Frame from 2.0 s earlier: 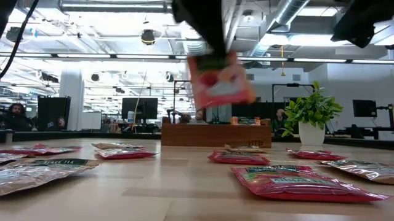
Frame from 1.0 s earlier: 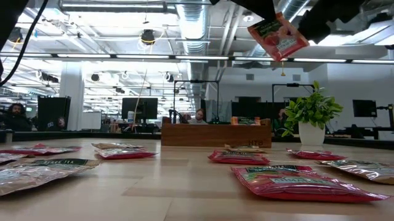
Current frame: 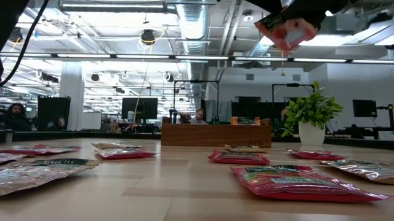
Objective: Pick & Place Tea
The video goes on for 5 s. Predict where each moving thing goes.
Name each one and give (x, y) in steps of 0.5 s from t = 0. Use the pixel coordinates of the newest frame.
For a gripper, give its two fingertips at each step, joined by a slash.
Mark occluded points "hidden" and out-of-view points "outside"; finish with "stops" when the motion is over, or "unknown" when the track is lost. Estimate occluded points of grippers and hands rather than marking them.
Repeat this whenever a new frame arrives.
orange tea packet: (286, 30) (286, 32) (268, 52) (247, 82) (249, 78) (251, 73) (255, 69) (250, 88) (247, 103) (247, 112) (247, 118)
robot's left gripper: (277, 9)/(277, 9) (276, 10)/(279, 8) (210, 31)/(215, 33) (156, 37)/(162, 42) (111, 28)/(119, 29) (96, 17)/(102, 15) stops
robot's right gripper: (283, 17)/(283, 18) (282, 19)/(282, 19) (265, 41)/(265, 41) (245, 72)/(245, 72) (241, 87)/(241, 87) (245, 61)/(245, 61) (258, 61)/(258, 61) (251, 82)/(251, 82) (247, 94)/(247, 94) (248, 103)/(248, 103) (248, 103)/(248, 103)

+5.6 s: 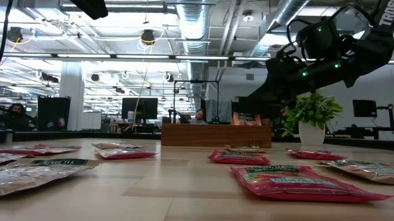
robot's left gripper: (97, 19)/(103, 18) (97, 19)/(103, 18) (97, 19)/(104, 18) (98, 19)/(104, 18) (99, 18)/(105, 17) (99, 18)/(105, 17) (98, 19)/(104, 17) (100, 18)/(106, 16) (102, 18)/(109, 15) (107, 16)/(114, 9) (108, 15)/(115, 7)
robot's right gripper: (246, 99)/(248, 101) (238, 98)/(238, 99) (242, 109)/(242, 109) (243, 110)/(243, 110) (244, 113)/(244, 113) (238, 105)/(238, 105) (228, 118)/(228, 118) (236, 106)/(236, 106) (292, 95)/(292, 95) (320, 111)/(320, 111) (312, 141)/(312, 141)

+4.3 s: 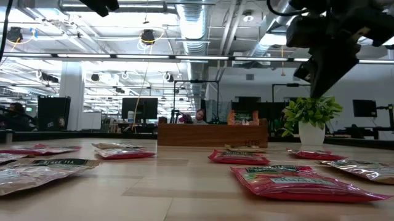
red tea packet: (316, 155) (316, 155) (316, 155) (316, 155) (316, 154) (316, 153) (312, 141) (247, 102) (217, 94) (211, 109) (210, 113)
robot's left gripper: (106, 16)/(114, 11) (109, 15)/(116, 7) (108, 15)/(115, 7) (108, 15)/(115, 7) (109, 14)/(116, 6) (111, 14)/(117, 5) (111, 13)/(117, 5) (111, 13)/(117, 5) (112, 13)/(119, 4) (113, 12)/(119, 4) (122, 10)/(129, 3)
robot's right gripper: (313, 99)/(313, 99) (305, 124)/(305, 124) (315, 148)/(314, 148) (315, 148)/(308, 149) (315, 162)/(310, 161) (310, 157)/(309, 157) (303, 128)/(303, 128) (239, 65)/(239, 65) (216, 88)/(216, 88) (215, 104)/(215, 104) (220, 101)/(220, 101)

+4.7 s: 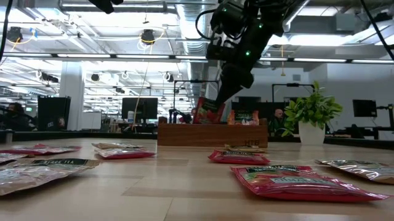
red tea packet: (208, 114) (211, 113) (213, 111) (215, 110) (214, 109) (213, 109) (215, 111) (205, 112) (204, 101) (208, 108) (210, 113)
robot's left gripper: (113, 12)/(120, 4) (135, 13)/(145, 10) (141, 36)/(150, 38) (128, 33)/(136, 31) (151, 45)/(156, 40) (143, 42)/(148, 35) (131, 61)/(133, 54) (129, 65)/(131, 57) stops
robot's right gripper: (216, 105)/(216, 105) (220, 100)/(220, 100) (223, 99)/(223, 99) (223, 99)/(223, 99) (223, 100)/(223, 100) (221, 99)/(221, 99) (223, 100)/(223, 100) (214, 102)/(214, 102) (212, 92)/(212, 92) (216, 99)/(216, 99) (221, 103)/(221, 103)

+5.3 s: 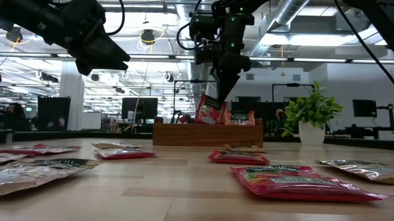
red tea packet: (210, 112) (209, 112) (209, 112) (203, 122) (199, 129) stops
robot's right gripper: (219, 103)/(219, 103) (218, 102)/(218, 102) (219, 102)/(219, 102) (219, 103)/(218, 102) (214, 101)/(211, 101) (206, 109)/(203, 107) (207, 115)/(203, 114) (205, 117)/(202, 116) (204, 117)/(202, 116) (206, 117)/(204, 117) (207, 118)/(205, 117)

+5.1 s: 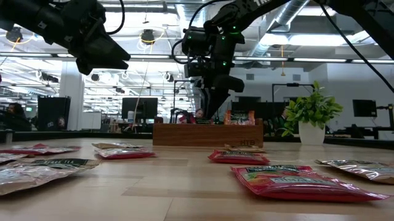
robot's right gripper: (207, 118)/(206, 117) (207, 118)/(207, 118) (208, 117)/(208, 117) (209, 117)/(209, 117) (212, 118)/(212, 118) (213, 116)/(213, 116) (213, 115)/(213, 115) (214, 115)/(214, 115) (215, 115)/(215, 115) (215, 114)/(215, 114) (213, 69)/(213, 69)

